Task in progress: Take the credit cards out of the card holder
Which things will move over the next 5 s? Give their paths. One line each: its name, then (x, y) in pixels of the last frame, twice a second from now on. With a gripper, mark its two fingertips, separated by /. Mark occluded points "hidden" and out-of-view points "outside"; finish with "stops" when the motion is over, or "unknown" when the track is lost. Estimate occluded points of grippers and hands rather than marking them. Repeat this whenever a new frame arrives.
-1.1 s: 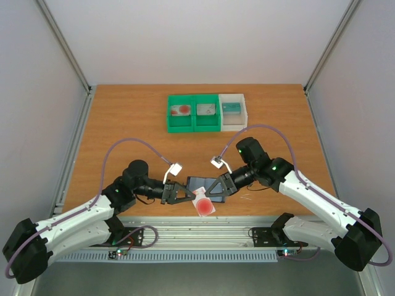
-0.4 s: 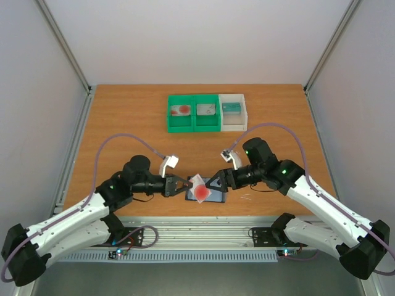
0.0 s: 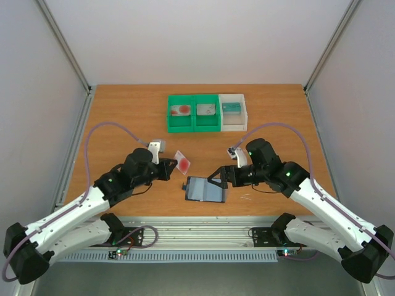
white card with red circles: (182, 162) (177, 131) (176, 114) (180, 109) stops
robot's left gripper: (175, 161)/(176, 161) (171, 130)/(171, 130) (171, 109)/(171, 109) (176, 104)/(176, 104) (176, 107)/(177, 107) (178, 103)/(178, 103) (179, 104)/(181, 103) (178, 105)/(183, 103) (172, 104)/(183, 99) (160, 100)/(180, 93) (153, 145)/(172, 144)
robot's right gripper: (208, 180)/(224, 178) (208, 178)/(224, 177) (207, 178)/(224, 176) (209, 179)/(226, 177) (208, 179)/(226, 176) (209, 178)/(227, 175) (210, 176)/(228, 174) (211, 175)/(228, 173) (211, 175)/(228, 173) (214, 170)/(233, 168) (220, 166)/(240, 165)

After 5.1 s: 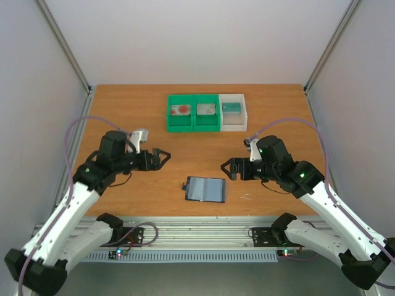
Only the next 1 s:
robot's left gripper: (151, 155)/(169, 155) (140, 162)/(157, 164) (139, 164)/(157, 165)

